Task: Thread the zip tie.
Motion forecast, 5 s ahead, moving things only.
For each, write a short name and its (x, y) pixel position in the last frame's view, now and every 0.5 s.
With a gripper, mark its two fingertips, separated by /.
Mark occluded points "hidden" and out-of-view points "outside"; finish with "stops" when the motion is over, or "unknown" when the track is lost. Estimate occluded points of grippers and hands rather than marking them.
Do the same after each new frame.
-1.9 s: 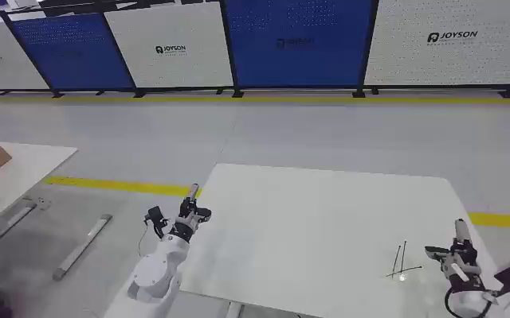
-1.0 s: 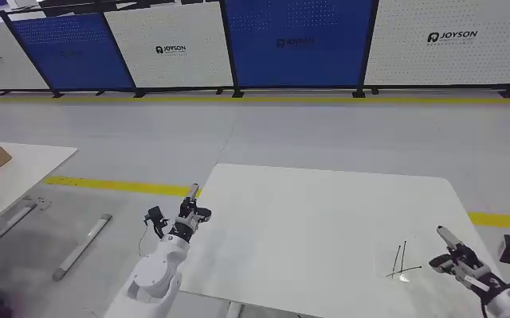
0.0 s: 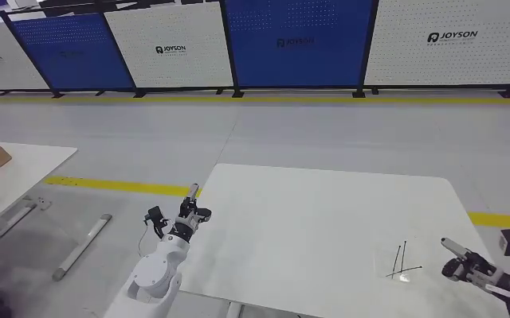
robot's right gripper: (443, 240)/(444, 266) (432, 243)/(439, 267) (416, 240)/(433, 263) (413, 249)/(424, 267) (413, 249)/(428, 269) (411, 257)/(425, 274) (410, 260)/(417, 268) (411, 260)/(417, 267) (412, 261)/(415, 266) (416, 263)/(417, 263) (423, 256)/(423, 256)

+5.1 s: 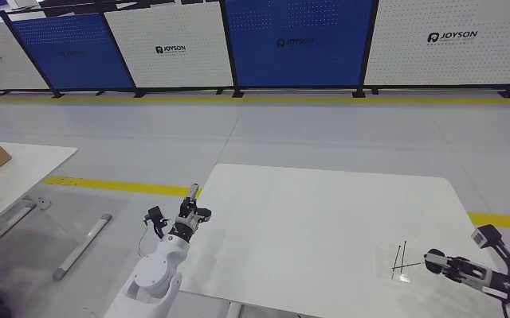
black zip tie: (410, 266) (387, 247) (376, 238) (365, 227) (363, 226) (358, 225) (348, 227) (342, 229) (339, 229) (329, 231) (329, 231)
robot's left gripper: (205, 209)/(195, 182) (205, 209)/(195, 182) (205, 209)/(195, 182) (205, 209)/(195, 182) (233, 217)/(233, 195) (248, 223)/(253, 200) (289, 245)/(302, 224) (295, 245)/(308, 223) (309, 248)/(313, 223) (318, 244)/(325, 220) (325, 245)/(327, 218)
robot's right gripper: (423, 256)/(423, 256) (402, 240)/(402, 240) (396, 235)/(396, 236) (380, 222)/(380, 222) (380, 222)/(380, 222) (380, 221)/(380, 221) (355, 223)/(355, 223) (354, 223)/(354, 223) (354, 223)/(354, 223) (342, 225)/(342, 225) (342, 225)/(342, 225)

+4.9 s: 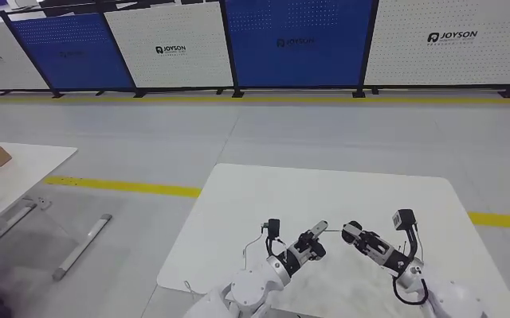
black zip tie: (329, 231) (328, 231) (324, 232) (324, 232) (324, 232) (324, 232) (324, 232) (317, 229) (307, 225) (306, 227) (308, 229)
robot's left gripper: (320, 244)/(325, 220) (327, 243)/(328, 215) (325, 237)/(325, 212) (325, 232)/(326, 214) (331, 227)/(331, 227) (329, 234)/(332, 223) (331, 228)/(331, 228) (326, 220)/(326, 219) (310, 222)/(310, 222) (311, 226)/(311, 225) (312, 234)/(312, 233)
robot's right gripper: (342, 225)/(342, 225) (341, 226)/(341, 226) (337, 226)/(337, 227) (337, 226)/(337, 227) (337, 226)/(337, 227) (337, 226)/(337, 227) (337, 226)/(337, 227) (338, 225)/(337, 229) (370, 228)/(360, 242) (370, 239)/(360, 249) (375, 245)/(368, 254)

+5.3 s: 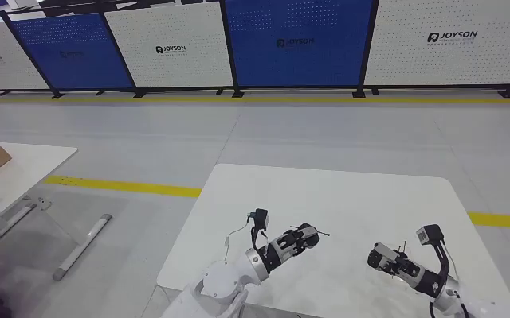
black zip tie: (310, 231) (310, 226) (309, 220) (311, 225) (306, 229) (304, 225) (299, 216) (299, 227) (302, 234) (305, 228) (309, 237)
robot's left gripper: (316, 227)/(316, 226) (319, 224)/(319, 224) (315, 214)/(315, 214) (317, 220)/(317, 220) (311, 225)/(311, 224) (312, 222)/(312, 222) (305, 211)/(305, 211) (306, 220)/(306, 219) (308, 233)/(308, 232) (310, 219)/(310, 219) (315, 234)/(315, 234)

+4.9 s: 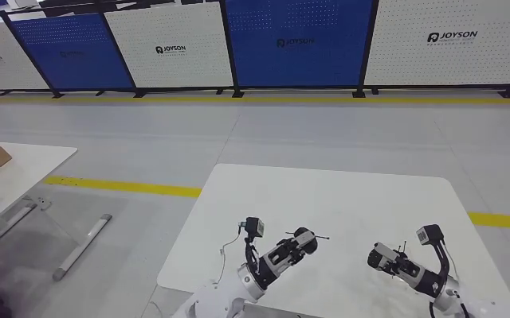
black zip tie: (308, 235) (314, 245) (317, 250) (313, 244) (308, 236) stops
robot's left gripper: (314, 231)/(314, 230) (324, 248)/(324, 247) (324, 247)/(324, 247) (318, 237)/(318, 236) (312, 230)/(312, 230) stops
robot's right gripper: (375, 245)/(368, 254) (375, 245)/(368, 254) (375, 245)/(368, 254) (375, 245)/(368, 254) (375, 245)/(368, 254) (386, 244)/(397, 251) (379, 244)/(403, 251) (379, 253)/(411, 263) (375, 254)/(408, 264) (371, 250)/(409, 261) (374, 247)/(410, 259)

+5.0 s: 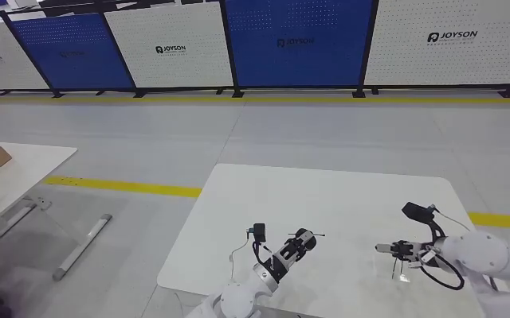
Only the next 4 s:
black zip tie: (395, 262) (395, 262) (396, 262) (396, 263) (395, 263) (394, 261) (397, 256) (398, 248) (398, 238)
black zip tie: (403, 257) (403, 257) (402, 257) (398, 254) (394, 251) stops
robot's right gripper: (374, 247)/(410, 259) (382, 253)/(401, 260) (382, 253)/(402, 261) (382, 254)/(399, 260) (385, 255)/(395, 259) (392, 257)/(392, 257) (399, 248)/(400, 248) (398, 247)/(399, 248) (401, 229)/(402, 229)

